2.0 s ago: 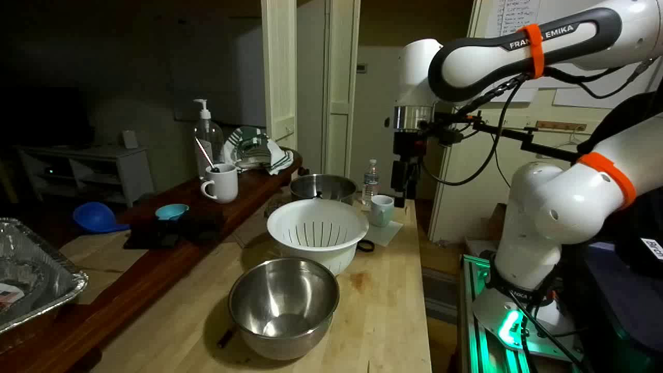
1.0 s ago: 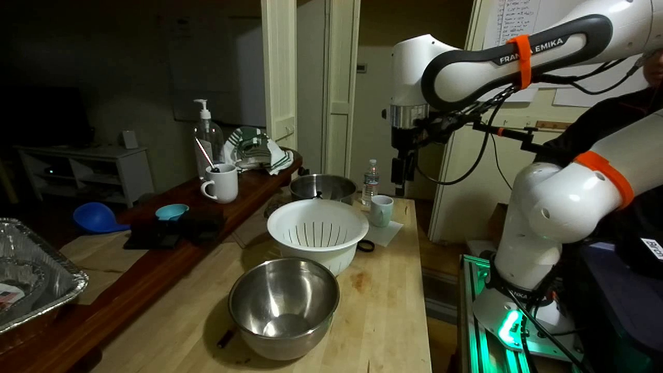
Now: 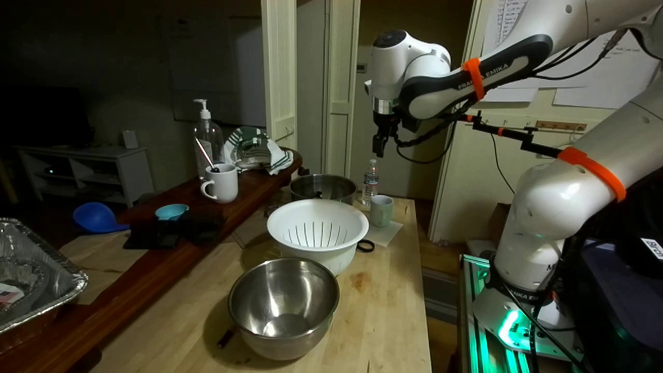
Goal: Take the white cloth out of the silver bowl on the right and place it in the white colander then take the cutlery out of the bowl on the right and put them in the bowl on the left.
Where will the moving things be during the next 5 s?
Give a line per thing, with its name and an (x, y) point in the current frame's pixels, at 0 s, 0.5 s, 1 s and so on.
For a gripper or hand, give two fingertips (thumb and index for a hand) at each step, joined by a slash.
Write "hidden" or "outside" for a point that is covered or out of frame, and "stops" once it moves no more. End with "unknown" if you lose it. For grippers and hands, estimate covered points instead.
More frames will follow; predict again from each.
gripper: (390, 136)/(380, 155) (384, 135)/(371, 149) (372, 141)/(363, 153) (368, 141)/(360, 153) (352, 145)/(343, 154) (341, 162)/(331, 171) (340, 166)/(330, 175) (328, 186)/(319, 196) (323, 198)/(313, 206) (320, 200)/(311, 209) (317, 199)/(309, 208)

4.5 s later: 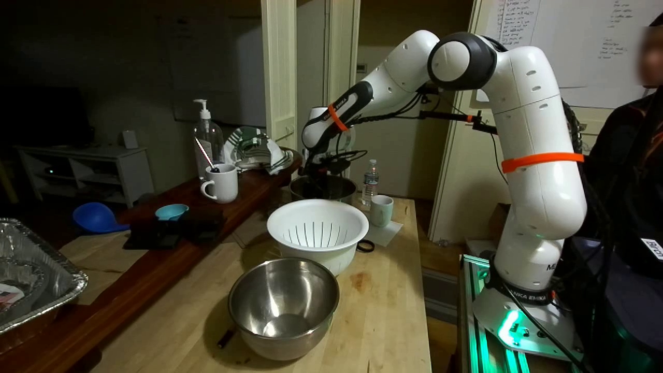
white cloth with black trim: hidden hidden hidden hidden hidden (318, 198) (323, 177) (323, 158) (314, 194) (319, 216) (321, 227)
gripper: (320, 201)/(310, 209) (316, 199)/(309, 208) (313, 200)/(306, 209) (318, 207)/(311, 216) (318, 206)/(315, 210) (319, 202)/(318, 203) (326, 182)/(325, 183) (318, 151)/(317, 152) (305, 193)/(305, 194) (314, 214)/(315, 215) (313, 224)/(314, 226)

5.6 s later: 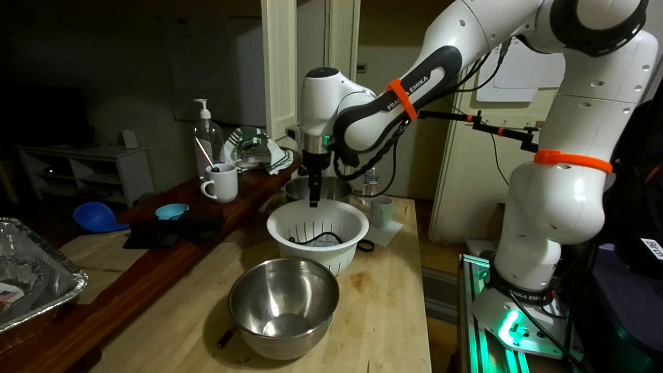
gripper: (313, 190)/(314, 206) (346, 153)/(337, 166) (345, 149)/(332, 160) (336, 168)/(323, 180) (336, 183)/(322, 195) (329, 194)/(315, 204) (328, 208)/(314, 218) (324, 216)/(315, 222) (323, 218)/(322, 219) (324, 207)/(323, 208) (327, 188)/(326, 189)

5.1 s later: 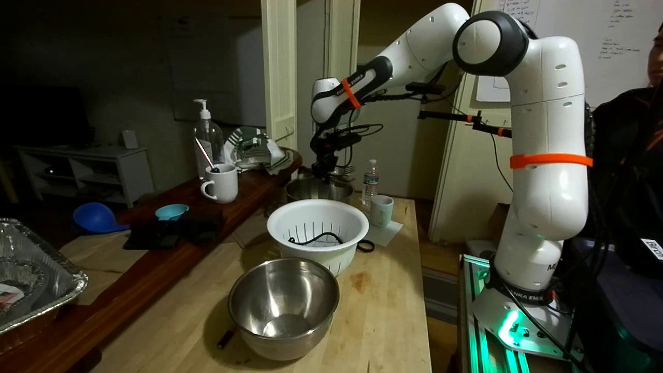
metal cutlery: (326, 176) (315, 171) (314, 187) (315, 202) (327, 190) (325, 174) (322, 174) (304, 186) (288, 212) (272, 229) (267, 235)
human hand: outside (607, 76)/(625, 81) (622, 56)/(635, 63) (637, 37)/(645, 45) outside (583, 72)/(573, 83) outside outside outside outside outside
gripper: (327, 184)/(326, 184) (320, 176)/(319, 177) (309, 198)/(309, 199) (315, 205)/(315, 207) (330, 192)/(330, 194) (332, 179)/(333, 181) (332, 180)/(332, 182) (312, 184)/(312, 186) (292, 210)/(294, 212) (265, 228)/(268, 230) (261, 227)/(264, 229)

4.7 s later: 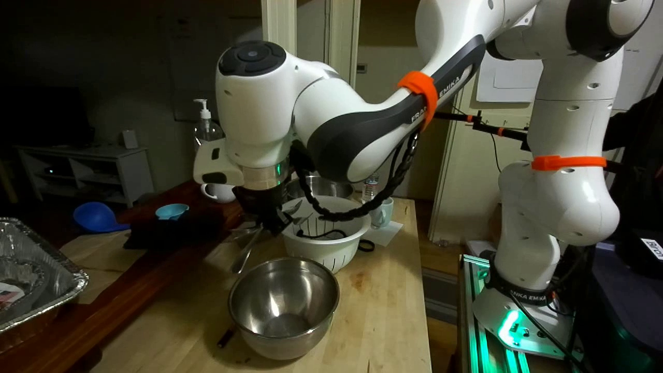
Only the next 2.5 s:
metal cutlery: (265, 232) (268, 238) (266, 271) (262, 294) (257, 311) (253, 327)
deep silver bowl: (284, 308) (284, 308) (282, 309) (275, 312) (266, 317) (257, 321)
gripper: (261, 227)/(264, 229) (262, 231)/(264, 233) (266, 260)/(269, 262) (257, 284)/(260, 286) (249, 302)/(254, 304) (229, 306)/(260, 314)

